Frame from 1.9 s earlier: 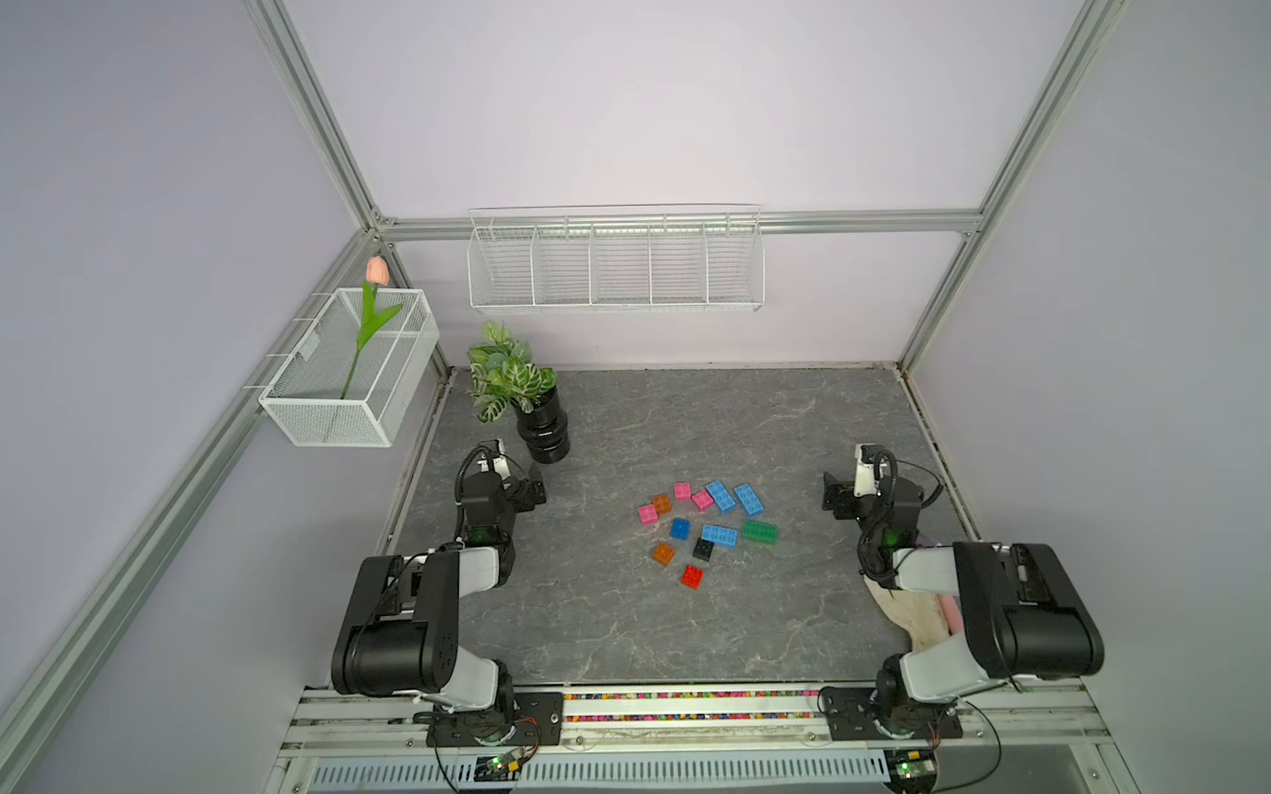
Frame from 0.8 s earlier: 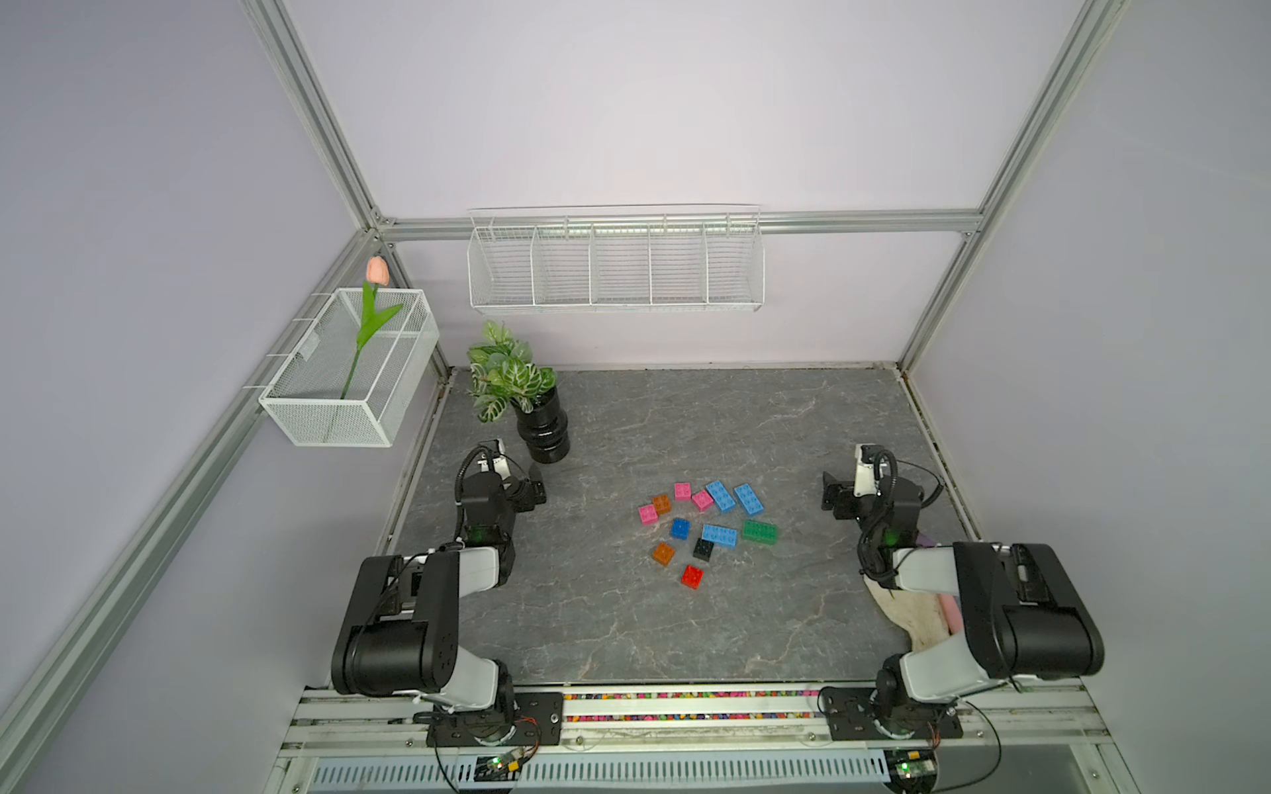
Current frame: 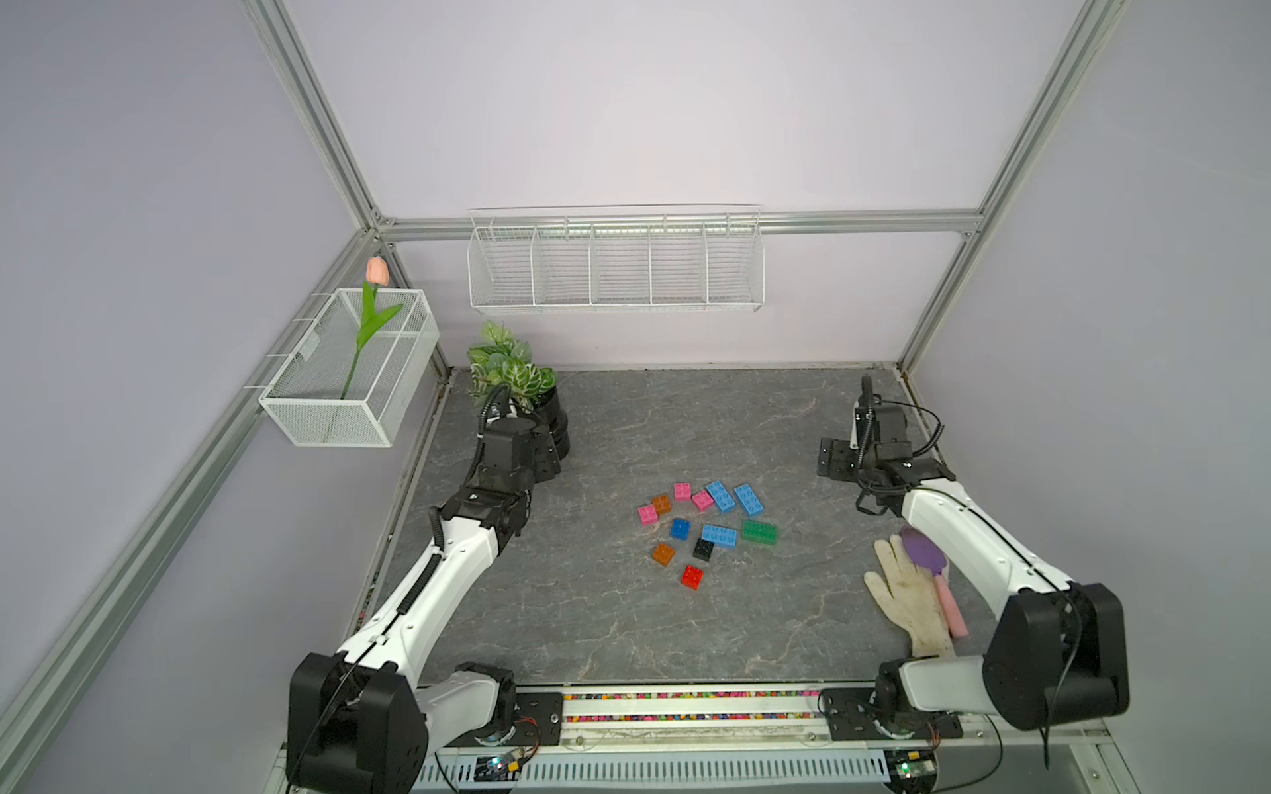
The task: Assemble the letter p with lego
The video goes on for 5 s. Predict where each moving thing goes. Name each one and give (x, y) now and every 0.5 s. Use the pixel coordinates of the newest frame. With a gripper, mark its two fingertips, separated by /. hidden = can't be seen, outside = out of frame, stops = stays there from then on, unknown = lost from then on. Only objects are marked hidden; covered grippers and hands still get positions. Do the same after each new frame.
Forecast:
robot's left gripper: (505, 452)/(545, 441) (570, 505)/(609, 496) (629, 519)/(657, 515) (635, 515)/(662, 511) (637, 518)/(657, 515) (638, 515)/(656, 512) (639, 515)/(653, 512) (647, 494)/(662, 493) (661, 499)/(675, 499) (692, 543)/(708, 547) (687, 568)/(702, 572)
robot's right gripper: (829, 451)/(875, 458) (817, 475)/(865, 482) (809, 481)/(858, 489) stops

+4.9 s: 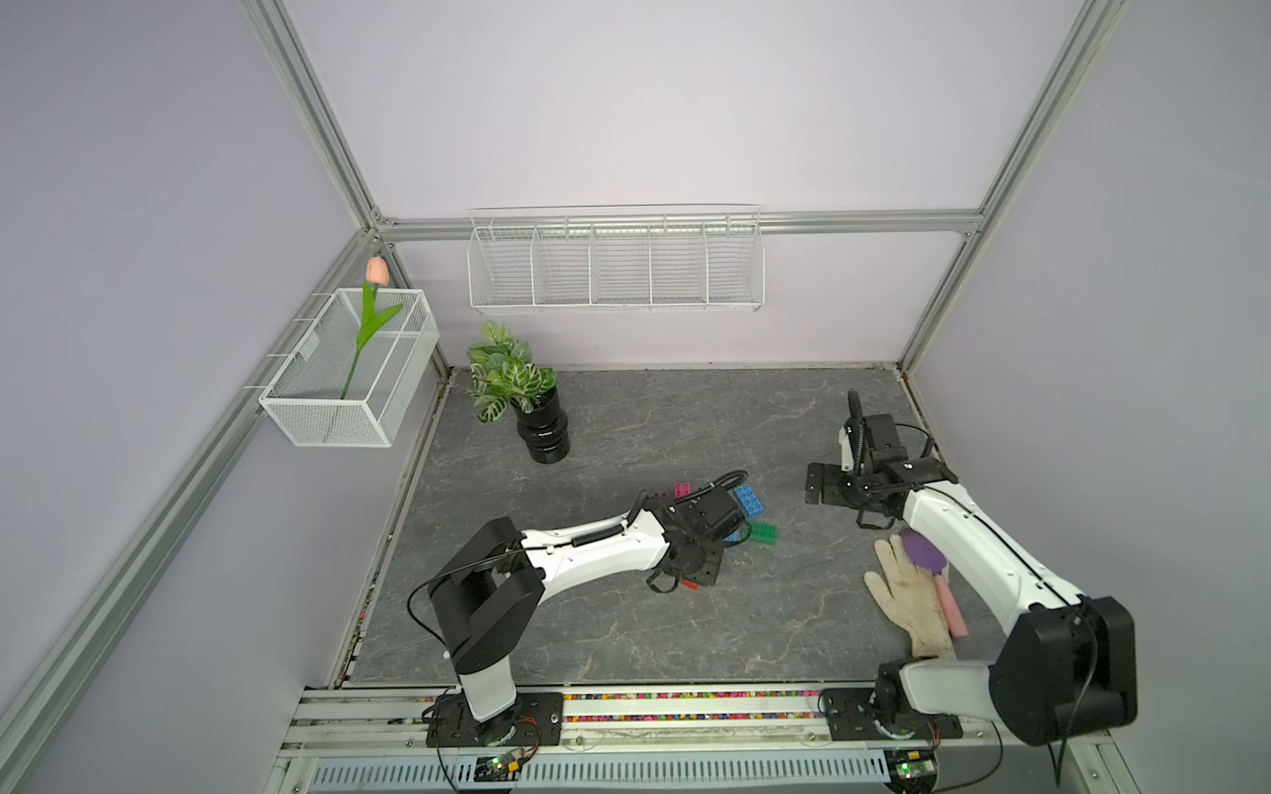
robot's left gripper: (689, 565)/(705, 570) (687, 568)/(702, 573) (686, 567)/(701, 573) (687, 569)/(702, 574) (691, 567)/(706, 572) (678, 572)/(700, 579) (688, 523)/(719, 533) (654, 434)/(682, 435) (647, 459)/(673, 458) (632, 480)/(660, 480) (629, 485)/(656, 485)
robot's right gripper: (811, 484)/(861, 491) (811, 484)/(861, 491) (811, 485)/(861, 492) (811, 485)/(861, 492) (810, 486)/(860, 493) (812, 485)/(860, 492) (812, 486)/(860, 493) (790, 501)/(835, 504) (781, 500)/(826, 501) (757, 497)/(798, 493) (735, 496)/(769, 487)

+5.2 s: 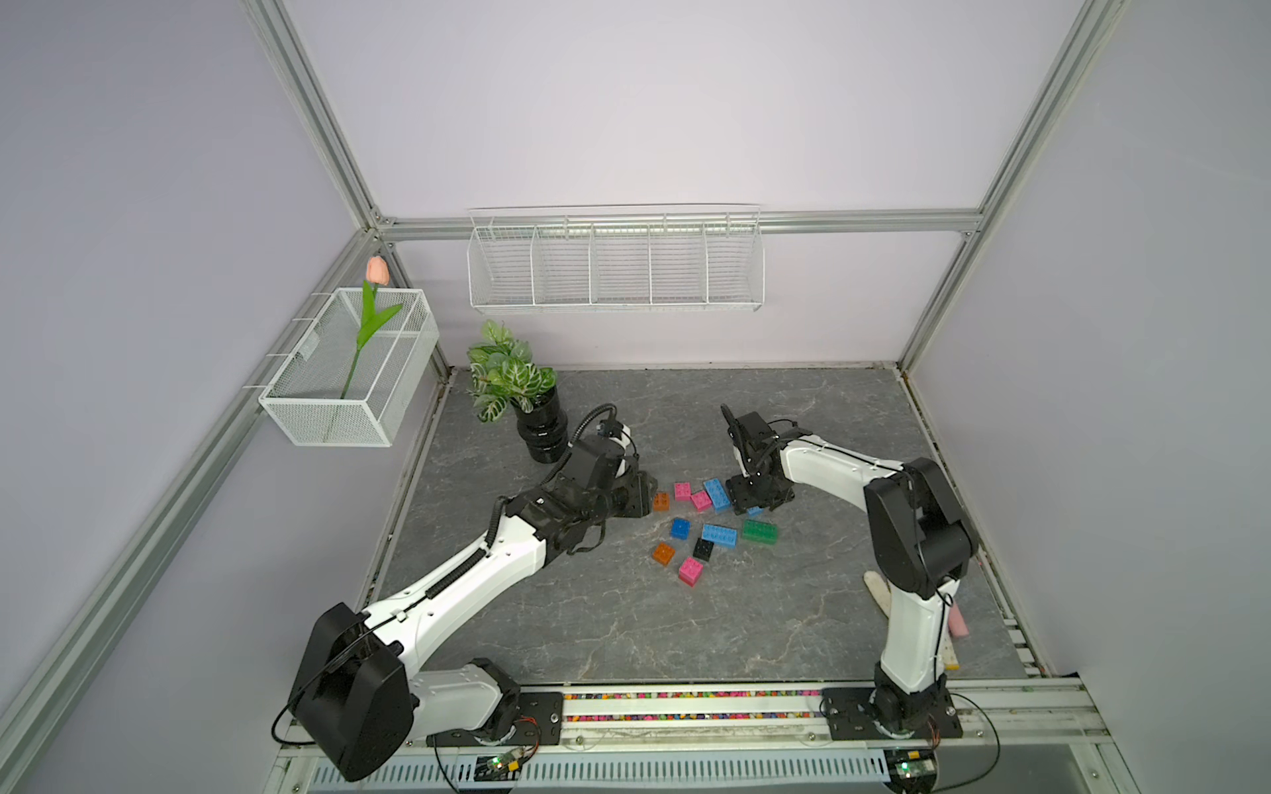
long light blue lego brick: (749, 498) (751, 502) (739, 499) (728, 497) (713, 502) (685, 540) hidden hidden hidden hidden hidden
robot's left gripper: (629, 483)/(656, 483) (624, 481)/(651, 481) (624, 481)/(651, 481) (619, 485)/(646, 485) (589, 493)/(614, 488) (562, 494)/(587, 485) stops
robot's right gripper: (737, 502)/(768, 493) (739, 498)/(765, 491) (740, 494)/(758, 489) (739, 494)/(753, 489) (709, 506)/(719, 495) (688, 557)/(696, 542) (687, 568)/(694, 554) stops

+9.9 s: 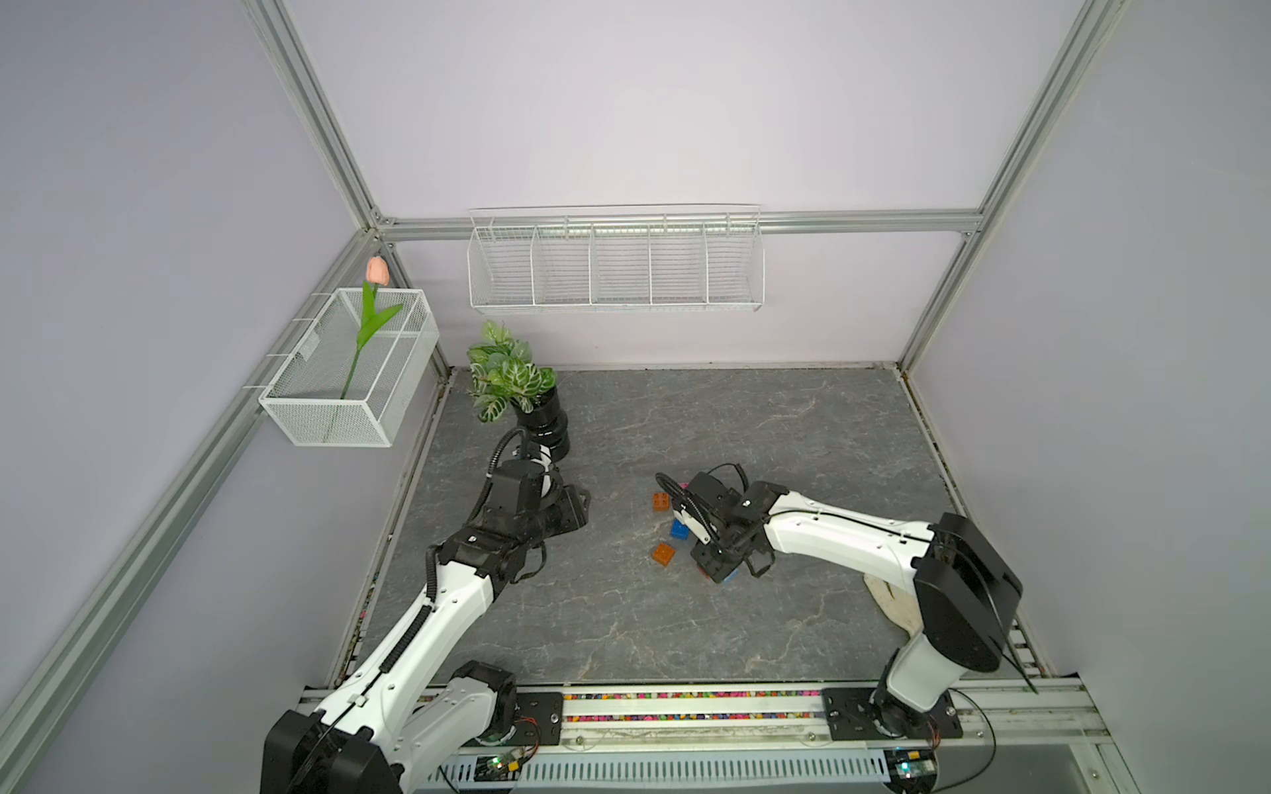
robot's right gripper: (705, 562)/(717, 551) (704, 562)/(716, 551) (703, 563)/(715, 552) (701, 562)/(712, 551) (690, 561)/(700, 549) (682, 572)/(703, 547) (667, 514)/(692, 496) (669, 528)/(689, 512) stops

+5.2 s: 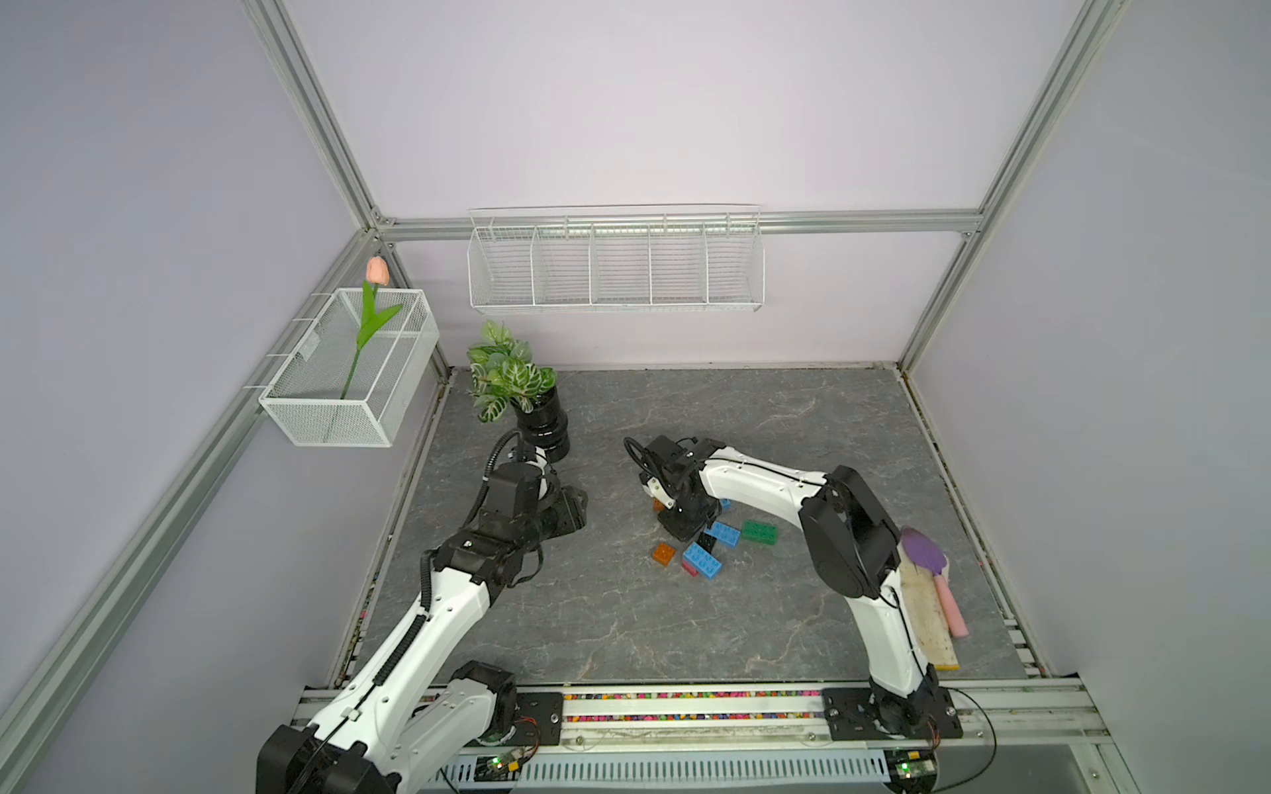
robot's right gripper: (677, 531)/(688, 521) (673, 528)/(686, 516) (672, 525)/(683, 515) (672, 524)/(683, 515) (678, 510)/(690, 500) (701, 545)/(712, 534) (693, 549)/(704, 538) stops

